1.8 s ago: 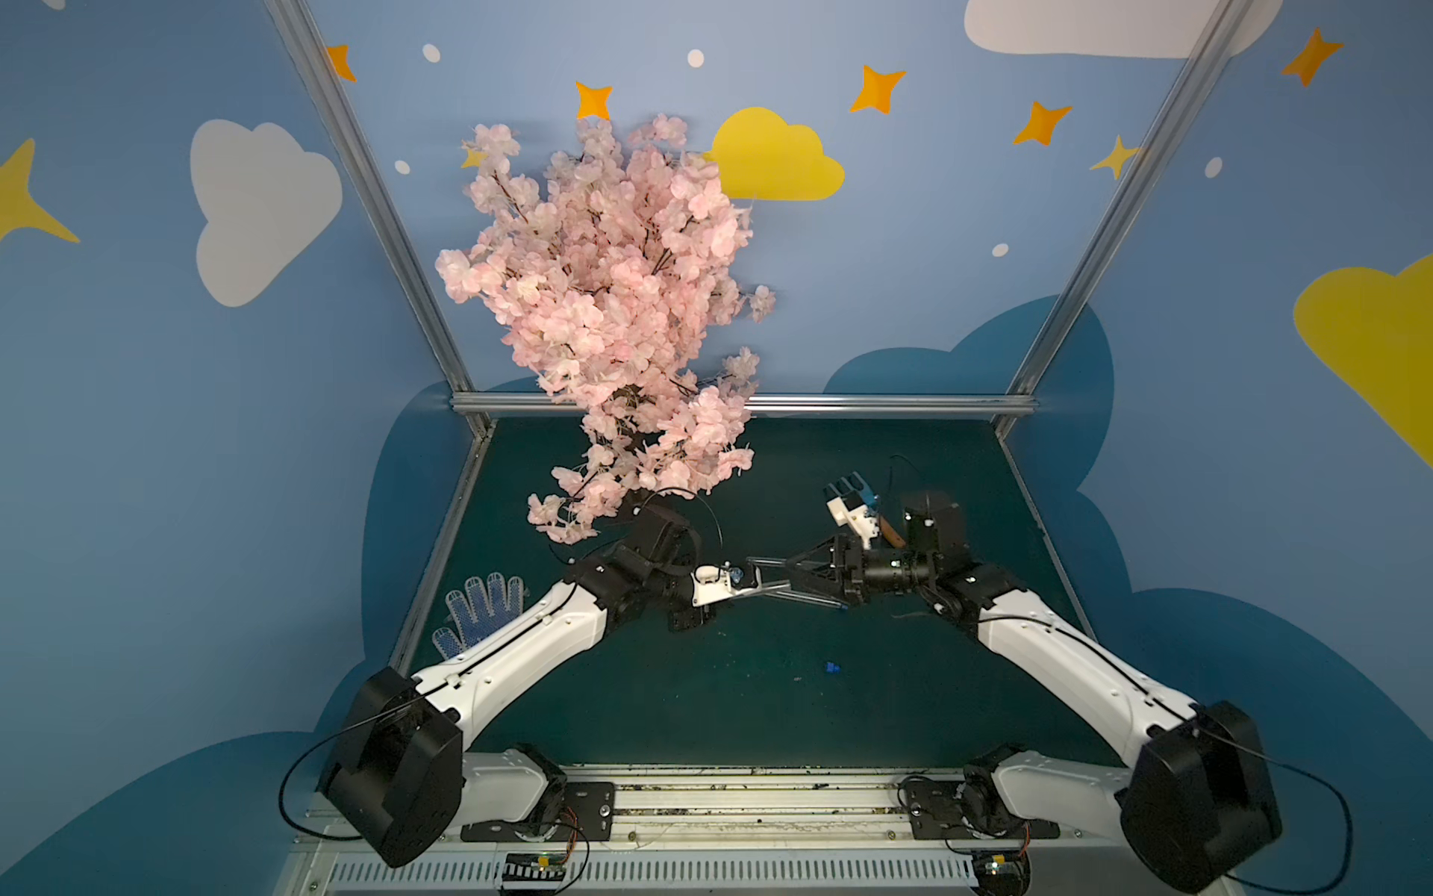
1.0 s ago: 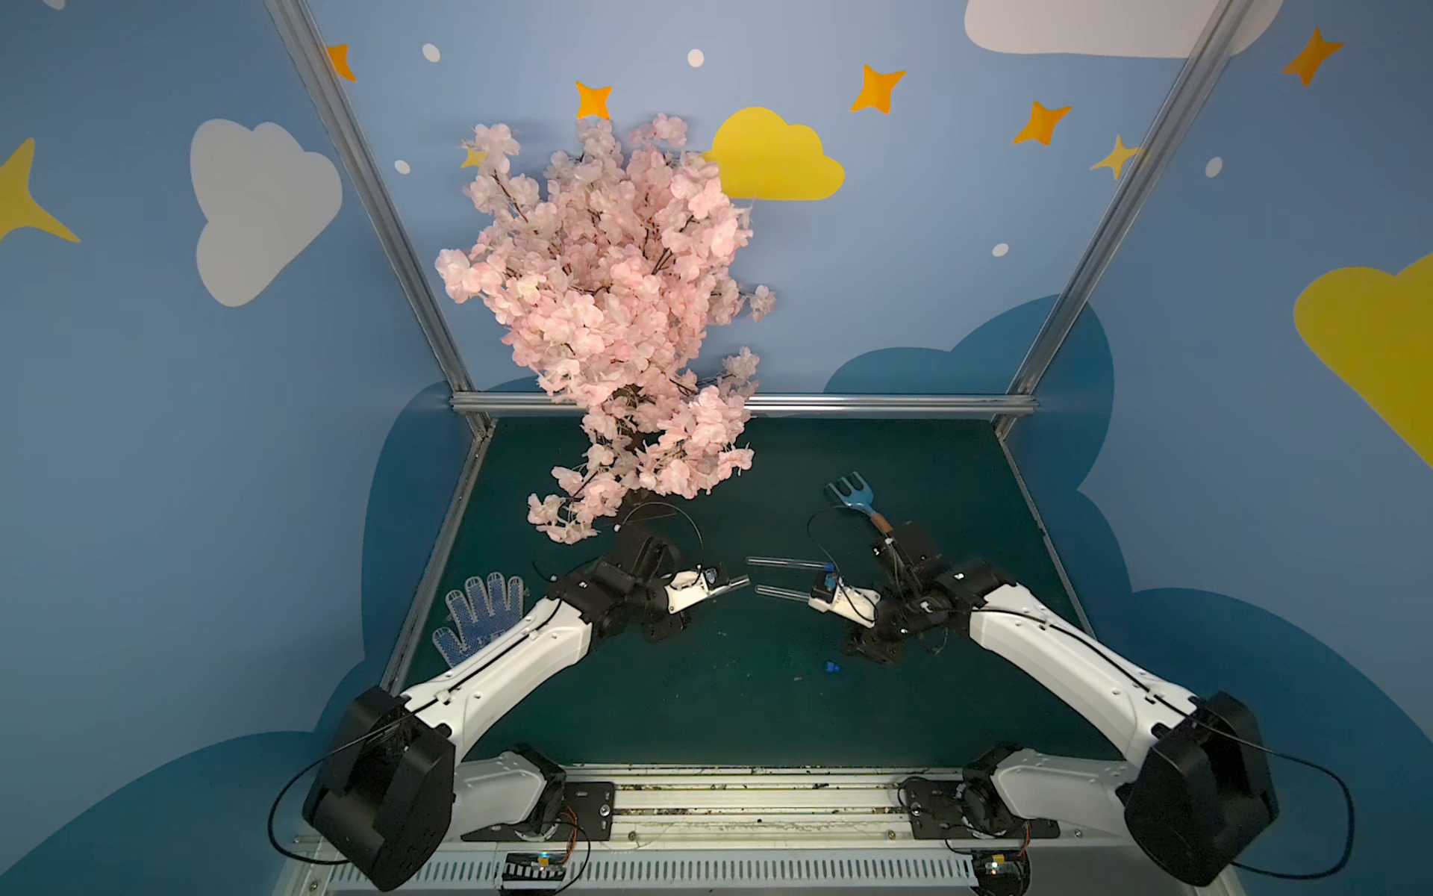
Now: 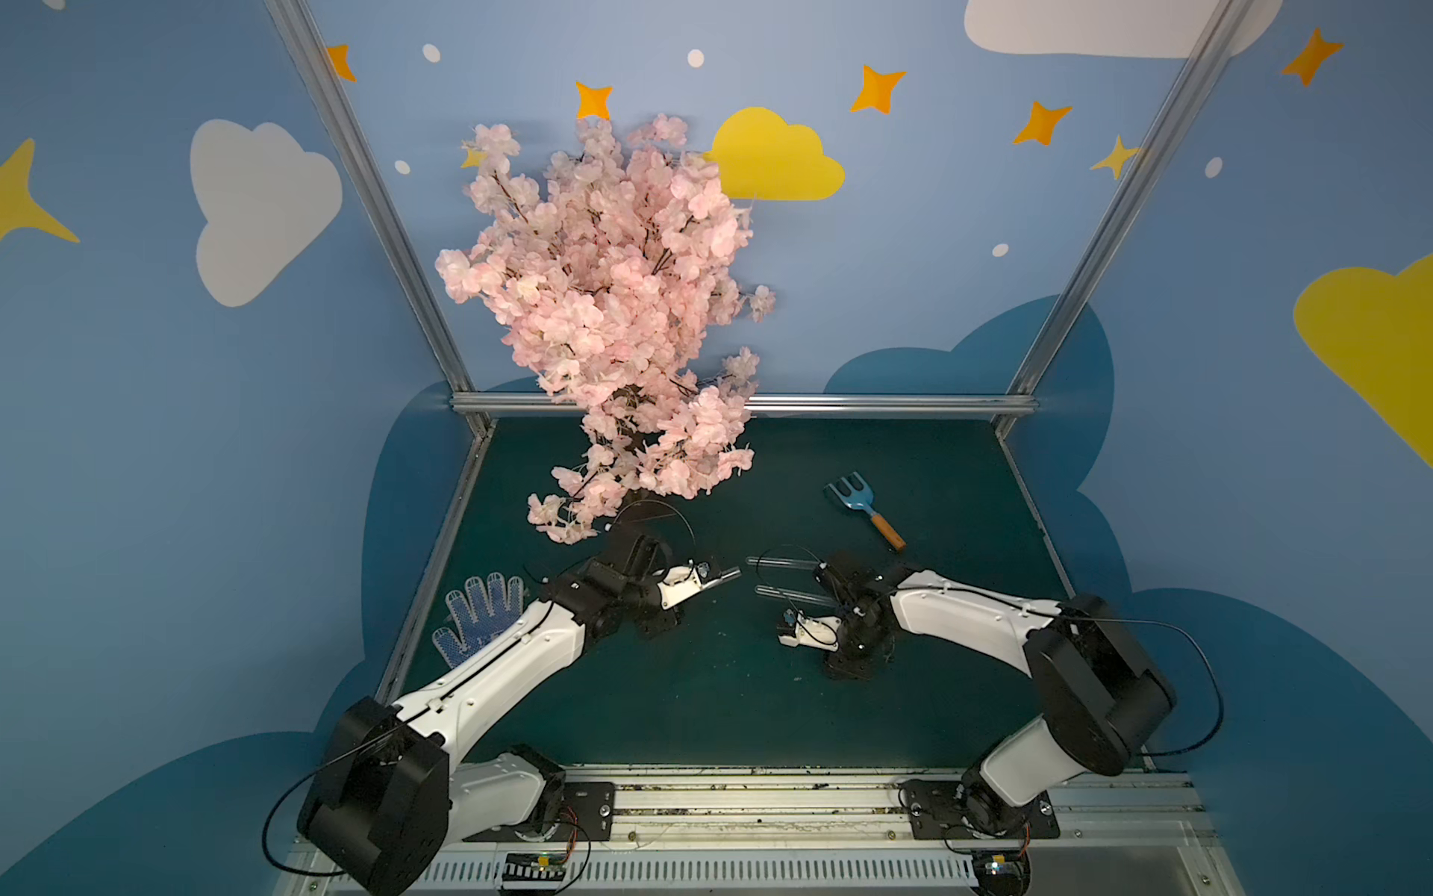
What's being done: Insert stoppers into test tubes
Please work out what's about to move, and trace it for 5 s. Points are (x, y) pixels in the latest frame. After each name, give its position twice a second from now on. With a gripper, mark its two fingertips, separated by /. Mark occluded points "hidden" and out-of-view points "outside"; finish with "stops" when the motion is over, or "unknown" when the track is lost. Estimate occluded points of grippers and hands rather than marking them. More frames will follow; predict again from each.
right gripper: (826, 668)/(846, 676) (821, 659)/(841, 669) (820, 641)/(840, 659) (829, 669)/(856, 687) (827, 660)/(853, 679) (839, 625)/(864, 647) (849, 629)/(870, 642) (844, 662)/(858, 677) (834, 674)/(848, 685) stops

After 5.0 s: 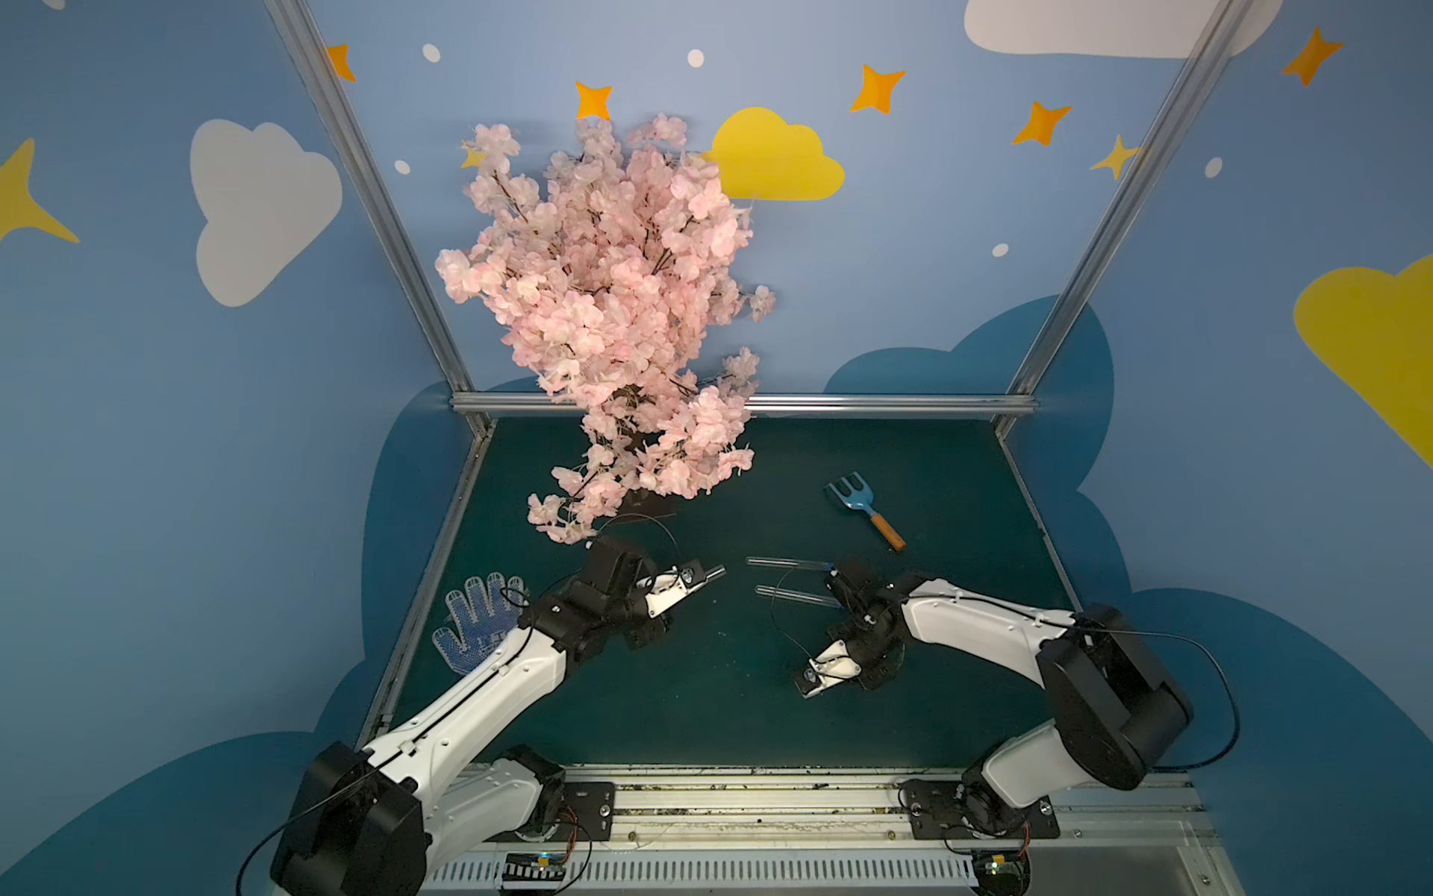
clear test tube: (685, 589) (692, 599) (708, 614) (737, 638) (739, 643) (741, 641) (740, 634) (738, 630) (737, 635) (737, 645) (731, 647)
left gripper: (701, 587)/(696, 576) (709, 598)/(705, 585) (724, 617)/(722, 604) (750, 647)/(752, 634) (752, 652)/(755, 638) (752, 647)/(755, 634) (751, 643)/(753, 629) (750, 639)/(752, 626) (752, 644)/(754, 631) (754, 654)/(756, 641) (753, 658)/(755, 645)
right gripper: (833, 676)/(842, 685) (834, 669)/(843, 678) (826, 659)/(833, 668) (802, 643)/(804, 652) (799, 643)/(802, 652) (795, 641)/(797, 650) (792, 633)/(794, 643) (789, 631)/(793, 642) (787, 638)/(792, 649) (784, 650)/(791, 659) (776, 652)/(783, 661)

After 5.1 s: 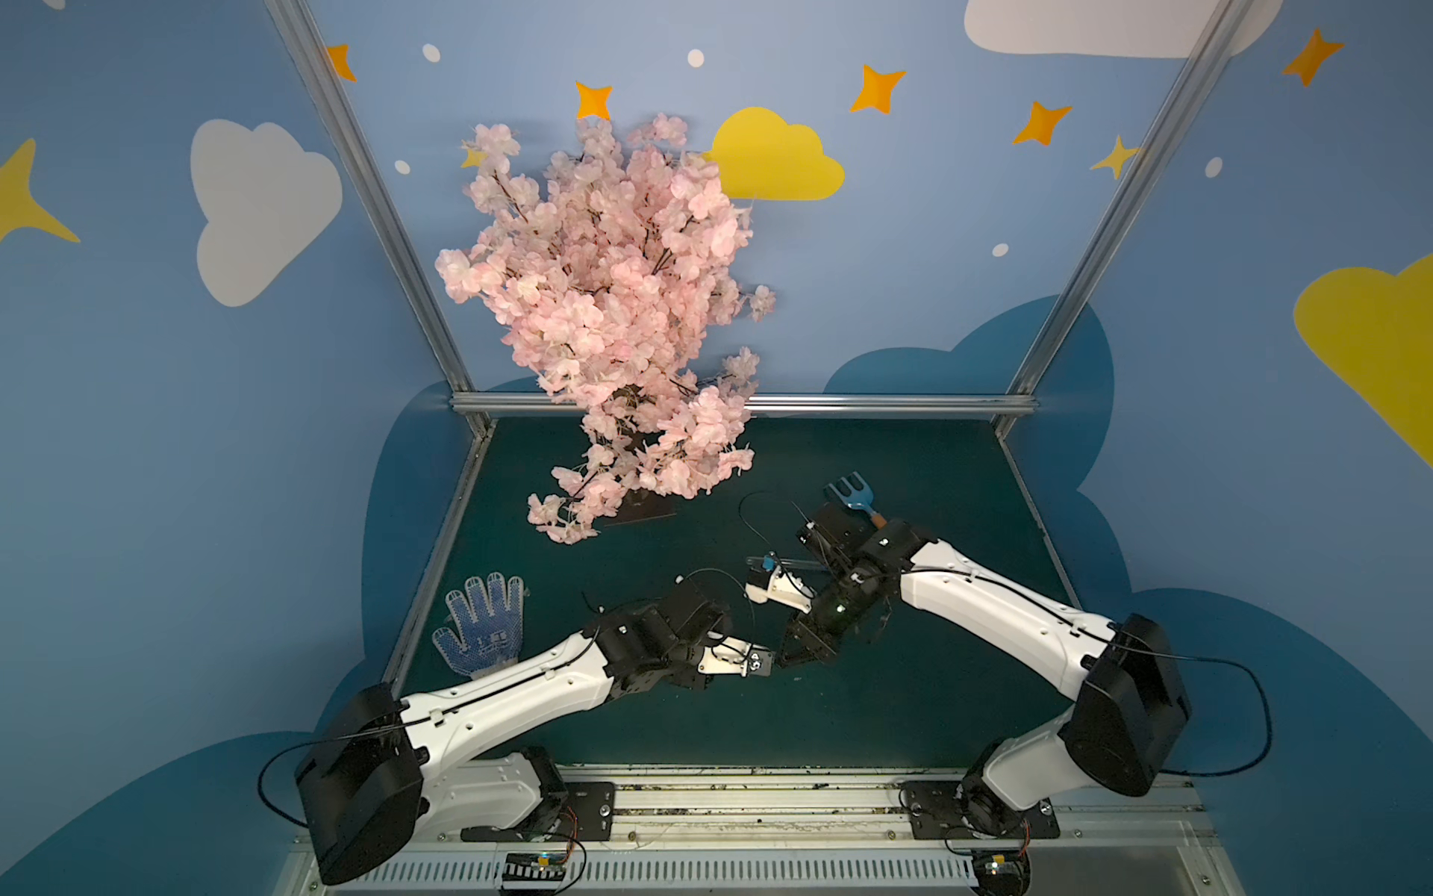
clear test tube: (730, 647) (728, 650) (730, 650) (745, 663) (755, 665) (734, 629) (741, 623) (741, 623) (740, 624) (735, 628) (728, 634)
small blue stopper: hidden hidden hidden hidden (803, 673) (779, 620) (784, 612) (784, 612) (782, 613) (777, 616) (770, 620)
left gripper: (752, 659)/(755, 645) (750, 661)/(752, 647) (752, 661)/(755, 647) (764, 674)/(767, 660) (769, 674)/(772, 660) (750, 634)/(748, 620) (752, 627)/(750, 614) (752, 627)/(750, 614) (751, 629)/(748, 615) (747, 632)/(744, 619) (741, 636)/(737, 623)
right gripper: (775, 652)/(781, 661) (773, 656)/(779, 665) (773, 654)/(779, 663) (770, 642)/(781, 655) (773, 610)/(788, 626) (808, 585)/(815, 594) (797, 596)/(802, 603) (790, 603)/(795, 609) (787, 604)/(792, 611) (782, 607)/(786, 615) (775, 612)/(779, 620)

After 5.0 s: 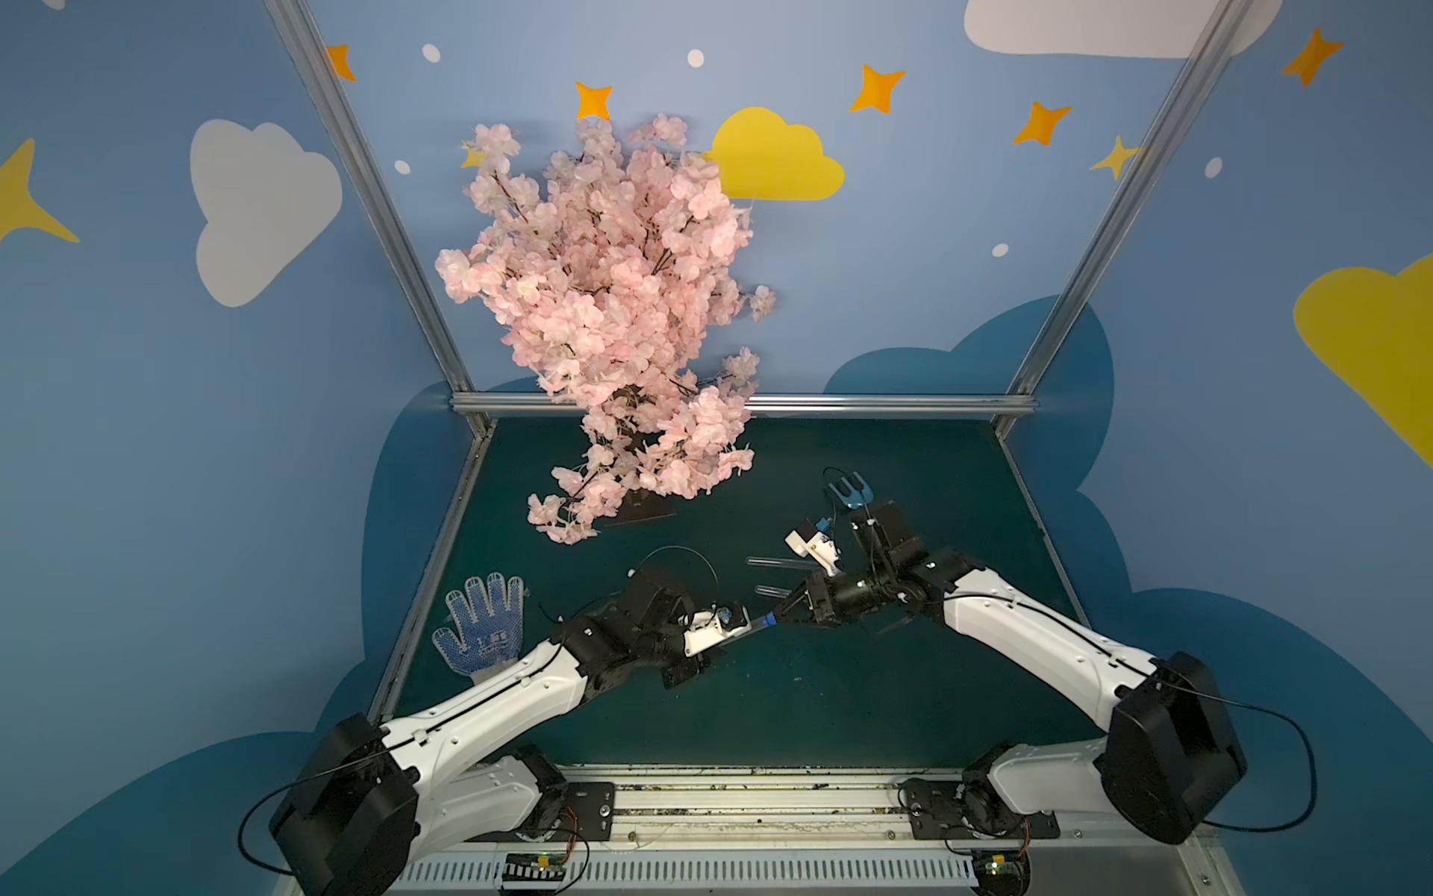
clear test tube: (728, 634) (719, 638) (712, 643) (709, 646) (709, 648) (719, 648) (725, 644) (736, 640) (770, 629) stops
small blue stopper: (770, 620) (759, 623) (752, 632) (748, 634) hidden hidden hidden hidden hidden (820, 634) (820, 636)
left gripper: (741, 636)/(737, 623) (730, 641)/(725, 627) (728, 645)/(723, 632) (725, 648)/(721, 634) (725, 650)/(721, 637) (737, 653)/(734, 640) (741, 652)/(740, 638) (747, 649)/(747, 636) (769, 637)/(772, 624) (775, 633)/(780, 618) (776, 634)/(783, 613)
right gripper: (775, 612)/(779, 620) (764, 616)/(768, 625) (755, 623)/(759, 632) (748, 628)/(752, 637) (751, 631)/(755, 640) (765, 635)/(770, 644) (789, 620)/(793, 629) (827, 599)/(831, 608) (894, 587)/(896, 596) stops

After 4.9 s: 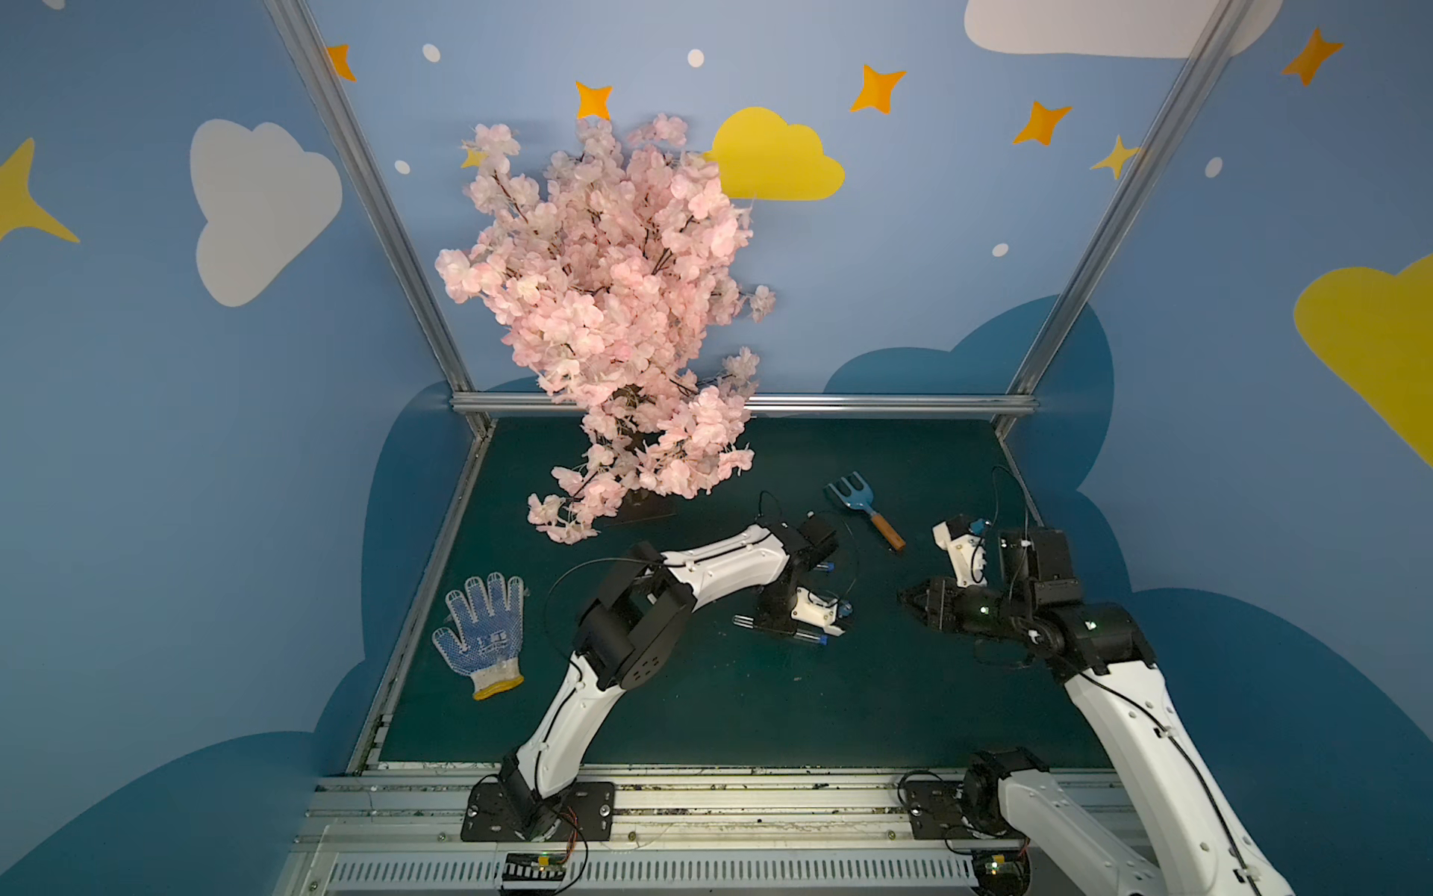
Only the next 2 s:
left gripper: (775, 636)/(781, 616) (781, 629)/(786, 604) (755, 613)/(755, 587) (698, 605)/(698, 580) (640, 597)/(640, 572)
right gripper: (900, 591)/(902, 600) (906, 587)/(908, 596) (910, 574)/(912, 585) (913, 569)/(914, 587) (917, 564)/(917, 588)

